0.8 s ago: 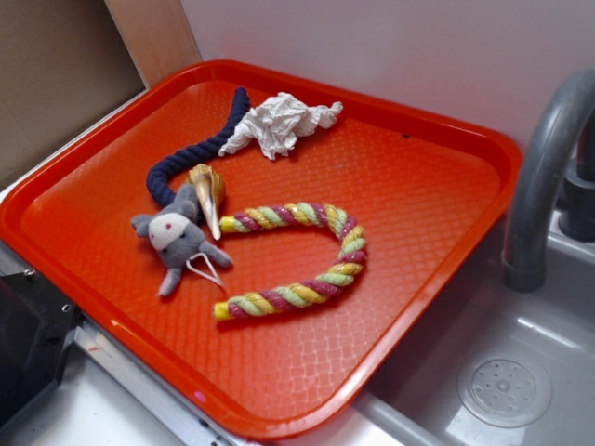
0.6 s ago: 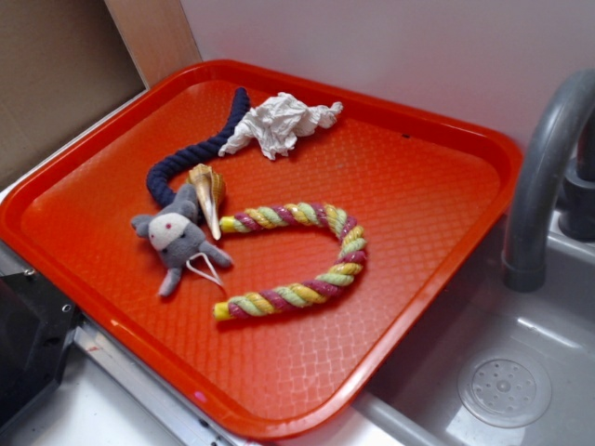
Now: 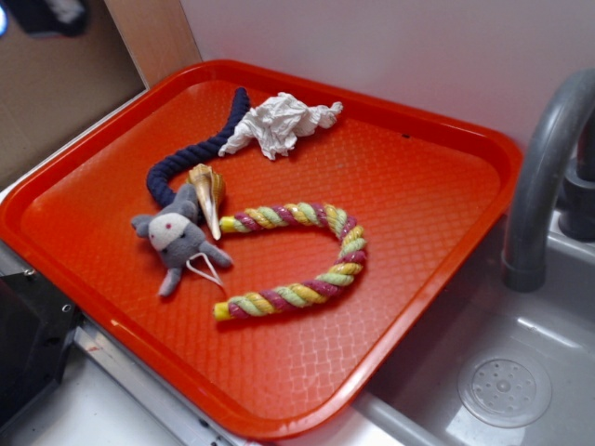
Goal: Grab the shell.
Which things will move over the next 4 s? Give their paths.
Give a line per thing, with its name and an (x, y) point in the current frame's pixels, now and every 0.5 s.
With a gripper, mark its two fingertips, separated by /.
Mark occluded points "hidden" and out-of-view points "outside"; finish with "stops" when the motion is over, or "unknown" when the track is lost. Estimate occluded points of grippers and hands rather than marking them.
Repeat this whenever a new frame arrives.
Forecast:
tan spiral seashell: (207, 194) (207, 194) (207, 194) (207, 194) (209, 194) (215, 195) (207, 198) (208, 115) (208, 65)
gray plush animal: (177, 238) (177, 238) (177, 238) (177, 238) (177, 238) (177, 238) (159, 240) (154, 244) (152, 246)
robot's right gripper: (2, 5)/outside (115, 64)/(192, 58) (156, 107)/(231, 102) (167, 138)/(240, 142) (180, 157)/(250, 163) (195, 171)/(261, 179) (201, 171)/(249, 179) (209, 104)/(256, 112) outside

